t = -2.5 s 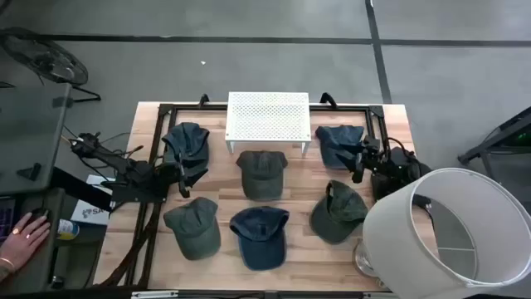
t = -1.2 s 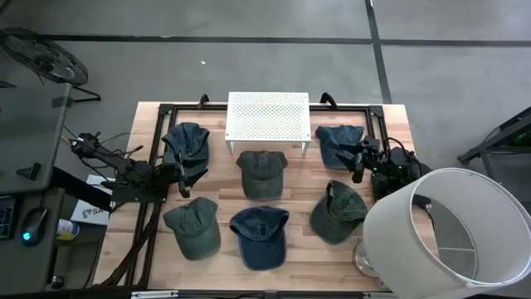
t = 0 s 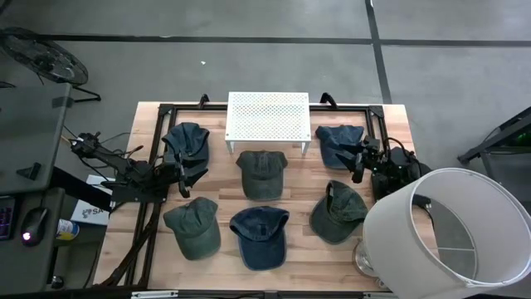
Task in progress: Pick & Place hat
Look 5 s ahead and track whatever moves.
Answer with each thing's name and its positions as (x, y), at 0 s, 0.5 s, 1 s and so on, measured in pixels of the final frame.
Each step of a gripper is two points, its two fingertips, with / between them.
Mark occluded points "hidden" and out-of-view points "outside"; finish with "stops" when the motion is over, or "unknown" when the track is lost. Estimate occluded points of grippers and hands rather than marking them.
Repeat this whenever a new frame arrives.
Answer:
robot's right gripper: (336, 154)/(339, 145) (336, 154)/(339, 145) (336, 154)/(339, 145) (336, 154)/(339, 145) (337, 153)/(340, 144) (340, 141)/(344, 132) (320, 138)/(325, 130) (322, 127)/(332, 120) (329, 133)/(339, 124) (333, 144)/(345, 139) (336, 140)/(349, 137)

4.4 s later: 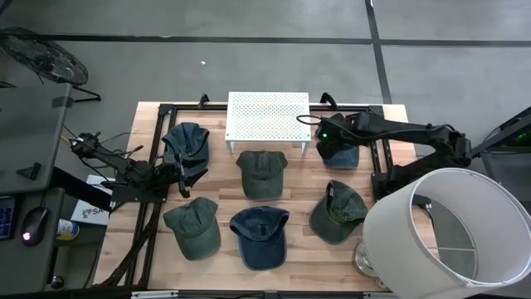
blue denim cap: (339, 146) (339, 146) (340, 146) (340, 145) (340, 146) (339, 146) (339, 146) (340, 143) (338, 137) (334, 127) (327, 113)
robot's right gripper: (333, 143)/(344, 137) (335, 141)/(347, 138) (332, 144)/(346, 142) (335, 135)/(351, 135) (340, 135)/(356, 136) (337, 142)/(353, 143) (341, 142)/(347, 142) (345, 135)/(346, 135) (346, 130)/(346, 130) (345, 120)/(345, 120) (334, 107)/(334, 107)

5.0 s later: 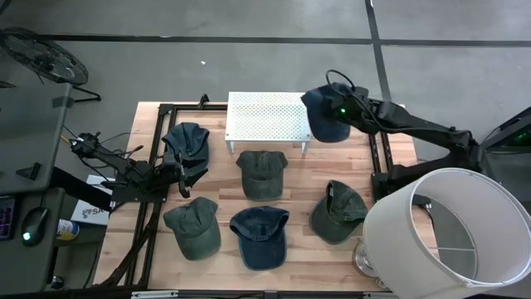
blue denim cap: (327, 113) (304, 110) (289, 109) (288, 111) (288, 111) (286, 111) (287, 112) stops
robot's right gripper: (334, 107)/(334, 107) (302, 101)/(302, 101) (298, 104)/(298, 104) (295, 106)/(295, 106) (296, 105)/(296, 105) (293, 105)/(293, 105) (292, 105)/(292, 105) (294, 106)/(295, 106) (293, 107)/(293, 107) (292, 109)/(293, 109) (288, 107)/(293, 111)

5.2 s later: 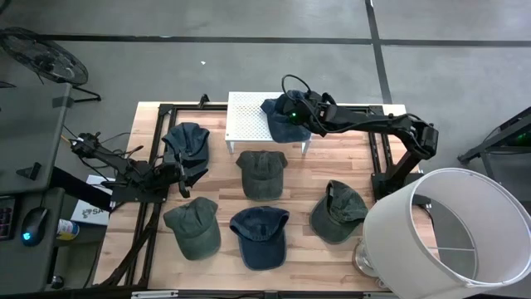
robot's right gripper: (286, 106)/(294, 111) (284, 106)/(295, 111) (278, 103)/(289, 106) (288, 95)/(300, 97) (293, 120)/(306, 118) (295, 157)/(308, 153) (304, 180)/(318, 175) (324, 187)/(338, 186) (325, 189)/(339, 190) (323, 193)/(336, 193) (325, 196)/(332, 195)

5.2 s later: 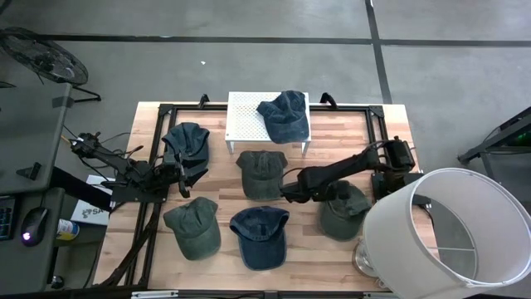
dark green cap: (344, 210) (331, 208) (312, 189) (285, 174) (262, 161) (262, 154) (262, 153) (259, 150) (255, 152) (254, 162) (256, 168)
robot's left gripper: (206, 161)/(208, 170) (206, 161)/(208, 170) (206, 161)/(208, 170) (206, 161)/(208, 170) (206, 160)/(208, 170) (207, 164)/(207, 174) (203, 160)/(201, 169) (198, 146)/(198, 156) (208, 128)/(219, 144) (228, 136)/(237, 154) (232, 141)/(239, 162)
robot's right gripper: (328, 196)/(330, 195) (314, 200)/(315, 200) (305, 184)/(306, 184) (284, 176)/(284, 176) (271, 164)/(271, 163) (270, 159)/(270, 158) (270, 157)/(271, 156) (268, 154)/(268, 154) (263, 158)/(263, 157) (261, 169)/(261, 169) (263, 175)/(263, 175)

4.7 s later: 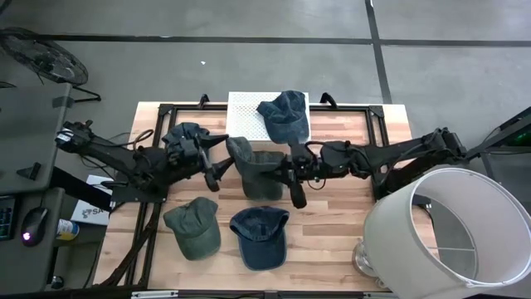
dark green cap: (255, 167) (256, 169) (256, 169) (256, 169) (252, 167) (246, 164) (233, 145) (229, 122) (240, 115) (247, 116) (249, 114)
robot's left gripper: (229, 136)/(238, 156) (234, 143)/(240, 164) (236, 151)/(239, 161) (238, 157)/(238, 157) (233, 151)/(233, 151) (228, 145)/(228, 145) (219, 123)/(219, 123) (225, 98)/(225, 98) (242, 95)/(242, 95) (244, 89)/(244, 89) (241, 80)/(241, 80)
robot's right gripper: (262, 174)/(262, 173) (263, 177)/(263, 176) (263, 175)/(263, 175) (263, 175)/(263, 174) (263, 167)/(264, 162) (269, 159)/(272, 150) (274, 154)/(279, 144) stops

